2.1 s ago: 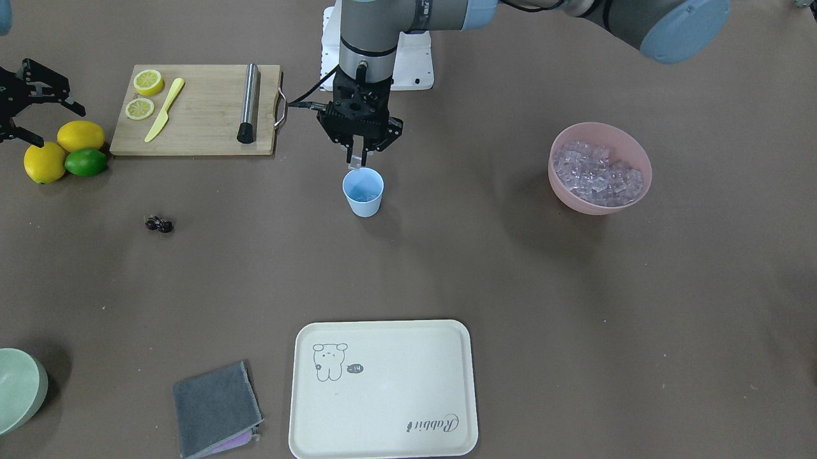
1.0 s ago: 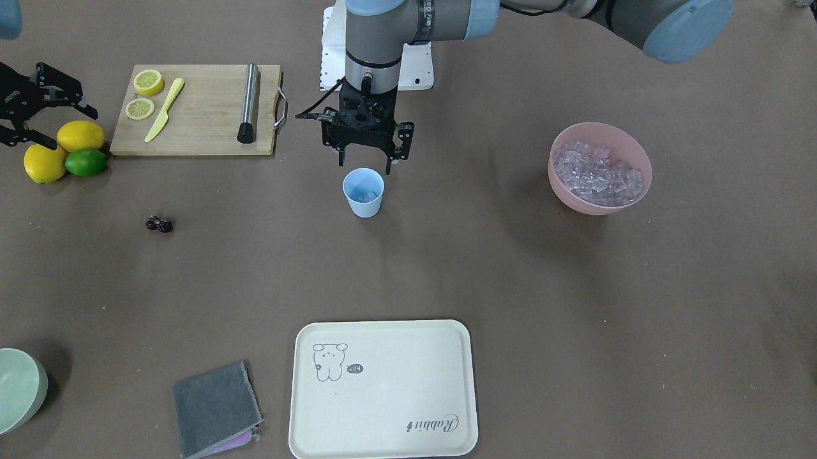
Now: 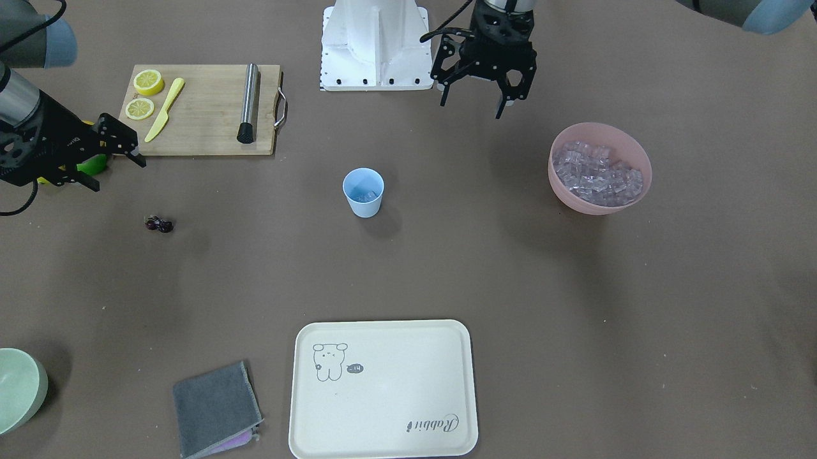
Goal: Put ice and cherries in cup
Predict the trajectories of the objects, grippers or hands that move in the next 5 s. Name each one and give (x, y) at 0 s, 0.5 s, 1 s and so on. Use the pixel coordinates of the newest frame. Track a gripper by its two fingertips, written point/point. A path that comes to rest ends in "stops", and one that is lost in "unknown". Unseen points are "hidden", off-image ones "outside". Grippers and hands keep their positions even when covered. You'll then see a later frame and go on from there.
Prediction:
dark cherries: (160, 224) (160, 224) (158, 225) (156, 226) (153, 227) (188, 212) (256, 184) (323, 156) (360, 149) (362, 166) (364, 183)
robot's left gripper: (493, 118)/(443, 106) (561, 111)/(509, 98) (571, 109)/(518, 97) (571, 110)/(519, 98) (569, 112)/(518, 100) (574, 113)/(522, 100) (638, 128)/(584, 115) (722, 149)/(663, 131) (744, 143)/(684, 125) (753, 124)/(693, 107) (754, 121)/(693, 105)
robot's right gripper: (143, 162)/(99, 185) (173, 203)/(129, 223) (171, 214)/(143, 227) (161, 220)/(146, 227) (149, 225)/(148, 225) (156, 219)/(155, 220) (237, 184)/(236, 185) (341, 145)/(340, 145) (362, 137)/(361, 137) (367, 156)/(366, 156) (366, 172)/(364, 172)

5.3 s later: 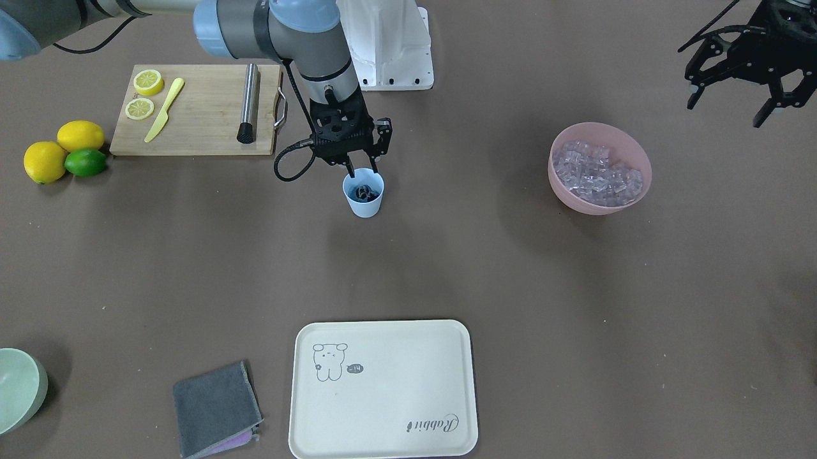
robot's left gripper: (754, 123)/(693, 107) (776, 136)/(715, 121) outside/(788, 120) outside outside outside outside outside outside outside outside
robot's right gripper: (372, 171)/(358, 174) (344, 174)/(296, 184) (172, 180)/(115, 195) outside outside outside outside outside outside outside outside

